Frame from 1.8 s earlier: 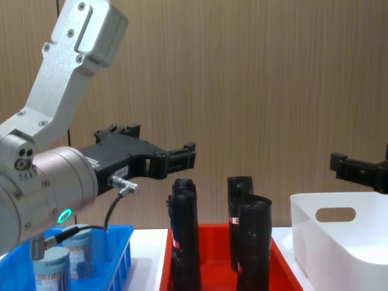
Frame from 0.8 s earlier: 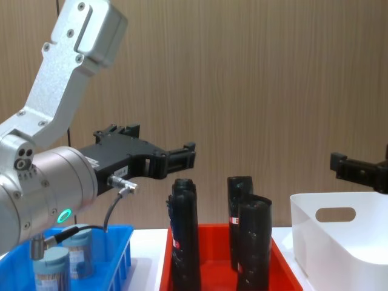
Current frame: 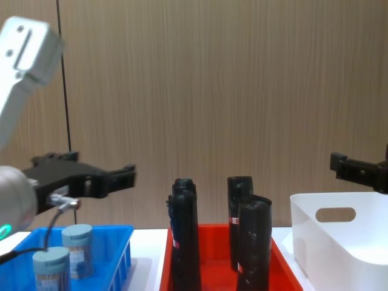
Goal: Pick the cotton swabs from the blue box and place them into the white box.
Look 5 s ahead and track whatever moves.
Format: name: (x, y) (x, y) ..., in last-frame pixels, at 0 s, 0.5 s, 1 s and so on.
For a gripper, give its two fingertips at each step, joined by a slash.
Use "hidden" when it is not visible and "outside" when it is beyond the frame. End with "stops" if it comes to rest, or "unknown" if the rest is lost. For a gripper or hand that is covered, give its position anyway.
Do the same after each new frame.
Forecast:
blue-lidded cotton swab jar: (53, 277) (53, 277) (53, 277) (53, 277) (53, 277) (53, 277) (53, 277) (57, 275) (67, 250) (84, 215) (110, 192)
left gripper: (132, 172)/(75, 156) (78, 199)/(18, 193) (66, 225)/(8, 224) (60, 241)/(5, 242) (65, 247)/(15, 247) (72, 252)/(32, 249) (78, 258)/(50, 252) (77, 257)/(61, 252) (85, 234)/(70, 229) (101, 201)/(82, 195) (127, 178)/(104, 171)

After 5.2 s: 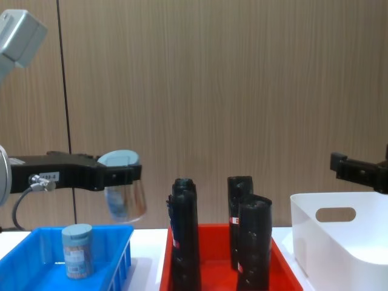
blue-lidded cotton swab jar: (122, 186) (156, 191) (190, 196) (207, 198) (210, 198) stops
left gripper: (138, 172)/(114, 165) (169, 174)/(145, 167) (199, 177)/(177, 169) (215, 177)/(193, 169) (218, 177)/(196, 169) stops
right gripper: (334, 161)/(387, 151) (334, 161)/(387, 151) (334, 161)/(387, 151) (334, 161)/(387, 151) (323, 164)/(376, 151) (298, 180)/(344, 159) (281, 204)/(316, 177) (258, 215)/(289, 184) (231, 218)/(260, 191) (207, 221)/(238, 194) (194, 221)/(226, 196)

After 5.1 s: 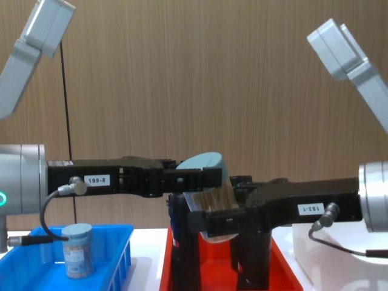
blue-lidded cotton swab jar: (211, 198) (210, 202) (210, 206) (235, 205) (276, 200) (328, 181) (366, 178) (374, 221) (376, 275) stops
left gripper: (219, 177)/(197, 169) (220, 178)/(194, 168) (221, 179)/(190, 166) (222, 179)/(189, 165) (222, 179)/(189, 165) (222, 179)/(189, 165) (222, 179)/(189, 165) (222, 179)/(189, 165) (222, 179)/(189, 165) (222, 183)/(184, 167) (220, 183)/(176, 165)
right gripper: (192, 221)/(224, 196) (193, 219)/(221, 198) (195, 217)/(218, 200) (221, 214)/(242, 198) (263, 209)/(284, 195) (315, 188)/(338, 177) (353, 185)/(377, 179) (364, 194)/(386, 189) (369, 204)/(387, 199) (354, 198)/(387, 188) (337, 187)/(383, 170)

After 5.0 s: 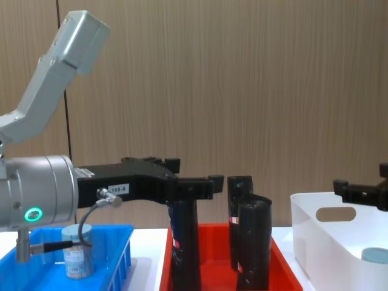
left gripper: (220, 183)/(176, 165) (212, 175)/(165, 156) (202, 162)/(150, 142) (197, 155)/(142, 135) (195, 153)/(139, 133) (193, 151)/(137, 130) stops
right gripper: (337, 187)/(383, 170) (334, 169)/(386, 157) (334, 162)/(387, 151) (328, 167)/(382, 157) (318, 177)/(371, 166) (308, 188)/(360, 176) (286, 201)/(333, 189) (254, 216)/(299, 201) (244, 222)/(287, 210) (239, 224)/(280, 213) (238, 218)/(273, 208)

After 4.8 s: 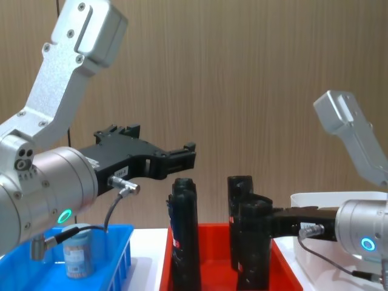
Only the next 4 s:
black garbage bag roll: (254, 250) (258, 239) (266, 220) (293, 172) (330, 146) (350, 187) (353, 229) (370, 246) (365, 263)
right gripper: (236, 224)/(273, 213) (241, 210)/(272, 201) (250, 187)/(276, 181) (281, 135)/(308, 132) (318, 103)/(345, 102) (333, 120)/(362, 115) (335, 134)/(373, 126) (328, 133)/(371, 123) (326, 132)/(369, 122)

